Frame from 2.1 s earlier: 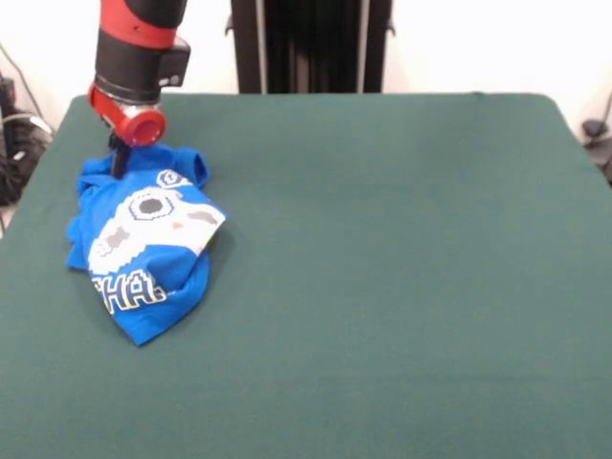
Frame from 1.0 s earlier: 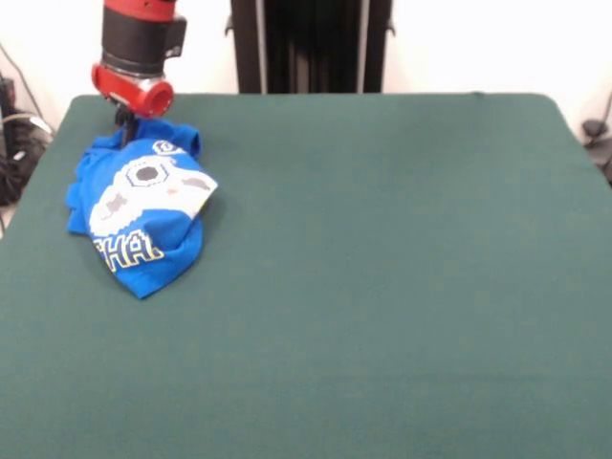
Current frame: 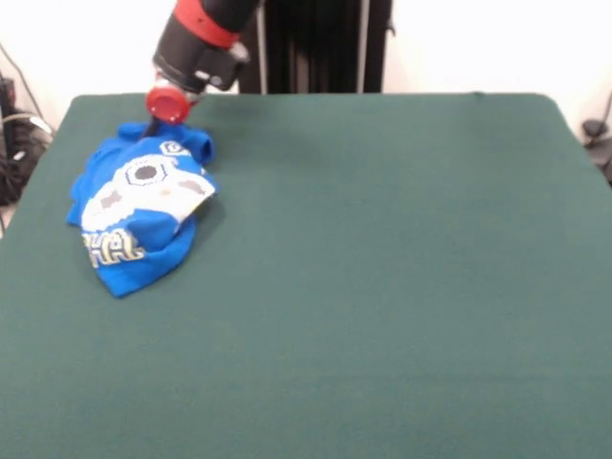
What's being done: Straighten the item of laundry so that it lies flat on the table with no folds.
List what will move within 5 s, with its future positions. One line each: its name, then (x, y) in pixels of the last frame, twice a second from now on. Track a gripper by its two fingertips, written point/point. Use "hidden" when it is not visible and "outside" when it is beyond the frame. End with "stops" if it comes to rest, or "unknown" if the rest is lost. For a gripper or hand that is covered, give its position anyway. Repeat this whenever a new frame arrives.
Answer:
blue printed T-shirt: (141, 202) (174, 161) (213, 129) (223, 119) (207, 124) (205, 120) (209, 108) (200, 87) (184, 65) (152, 28) (143, 19)
red and black robot gripper: (143, 137)/(145, 142) (235, 103)/(237, 107) (271, 63)/(274, 66) (255, 51)/(258, 55) (203, 80)/(205, 84) (192, 61)/(194, 65) (202, 20)/(205, 24) outside outside outside outside

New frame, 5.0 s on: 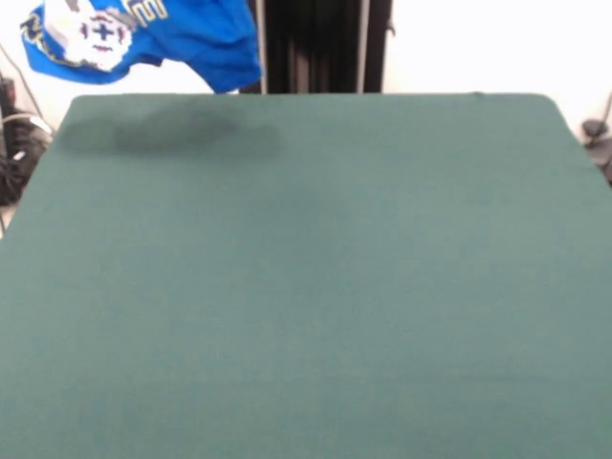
blue printed T-shirt: (143, 19) (77, 15) (37, 20) (15, 58) (22, 103) (29, 115) (20, 118) (10, 120) hidden (10, 68) (18, 83)

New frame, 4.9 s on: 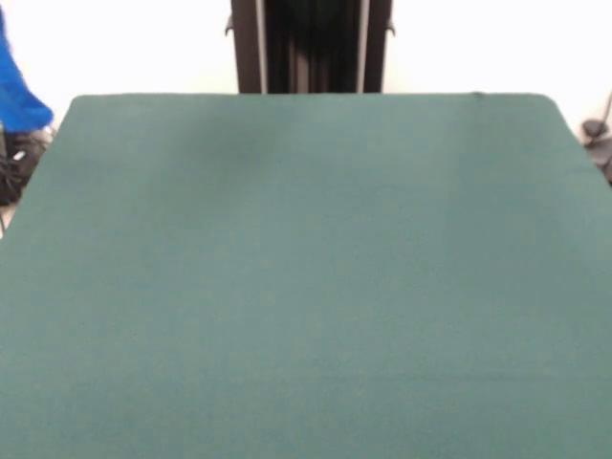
blue printed T-shirt: (13, 92) (32, 59) (25, 71) (31, 88) (36, 103) (42, 112) (53, 119) (71, 122) (104, 122) (139, 128) (173, 141)
red and black robot gripper: outside outside outside outside outside (58, 18)/(69, 19) (105, 53)/(115, 54) (166, 86)/(177, 87) (238, 93)/(247, 96) (281, 94)/(291, 98) (318, 105)/(329, 109)

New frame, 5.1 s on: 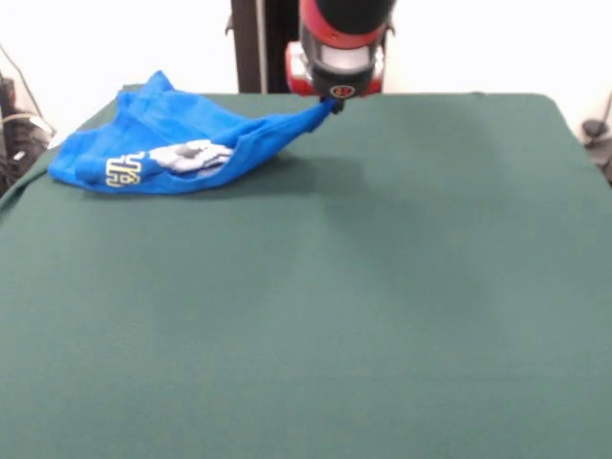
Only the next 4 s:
blue printed T-shirt: (180, 143) (225, 146) (266, 144) (306, 140) stops
red and black robot gripper: (325, 108)/(337, 112) (369, 102)/(379, 106) (396, 82)/(409, 86) (418, 65)/(438, 68) (402, 57)/(433, 62) (362, 49)/(391, 61) (297, 19)/(329, 32) outside outside

